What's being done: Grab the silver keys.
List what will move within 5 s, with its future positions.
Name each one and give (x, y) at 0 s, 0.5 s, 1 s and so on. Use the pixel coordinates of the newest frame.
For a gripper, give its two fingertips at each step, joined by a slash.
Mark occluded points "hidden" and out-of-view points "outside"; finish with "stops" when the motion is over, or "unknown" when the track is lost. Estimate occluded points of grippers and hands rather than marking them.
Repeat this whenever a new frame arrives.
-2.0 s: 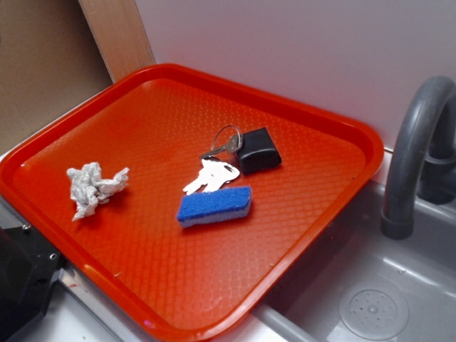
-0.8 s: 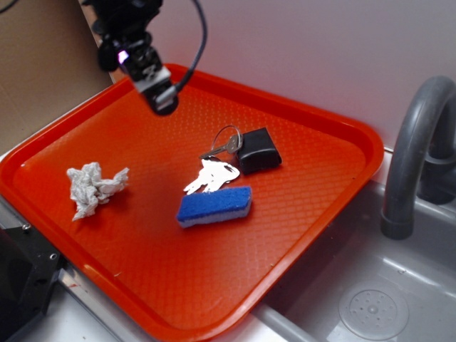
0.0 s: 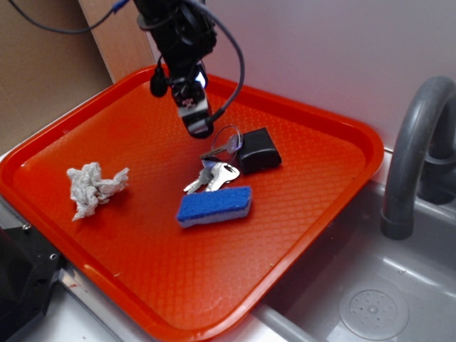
silver keys on a wire ring: (217, 166) (217, 166) (217, 166) (229, 171) (234, 172) stops
small black box: (258, 150) (258, 150) (258, 150) (266, 151) (271, 150) stops
robot's right gripper: (202, 85)/(208, 119) (215, 100)/(209, 134) (228, 110)/(218, 144) (229, 135)/(222, 162) (235, 144)/(232, 157) (204, 103)/(202, 111) (203, 99)/(200, 113) (180, 106)/(200, 122) (182, 109)/(233, 102) (209, 122)/(268, 108) (235, 135)/(293, 126)

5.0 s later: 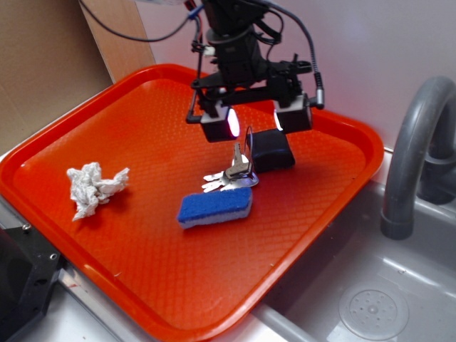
silver keys on a wire ring: (234, 172) (234, 172) (234, 173) (219, 173) stops
small black box: (271, 150) (271, 149) (267, 148) (250, 148) stops
robot's right gripper: (235, 135)/(293, 126) (249, 145)/(291, 140) (244, 141)/(282, 140) (165, 72)/(178, 76) outside (93, 13)/(130, 7) (109, 83)/(167, 59) (158, 120)/(213, 95) (194, 148)/(247, 128) (218, 152)/(257, 139) (226, 150)/(250, 142)

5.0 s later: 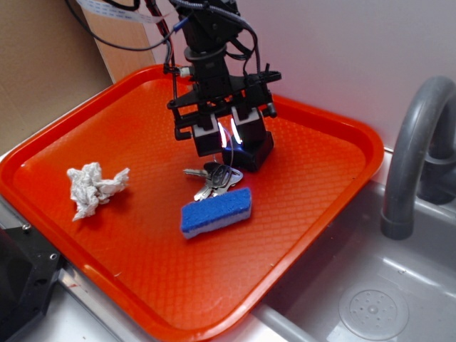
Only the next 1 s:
silver keys on a wire ring: (217, 174) (210, 176) (205, 176)
robot's right gripper: (226, 150)/(250, 142) (224, 151)/(239, 147) (214, 152)/(229, 148)

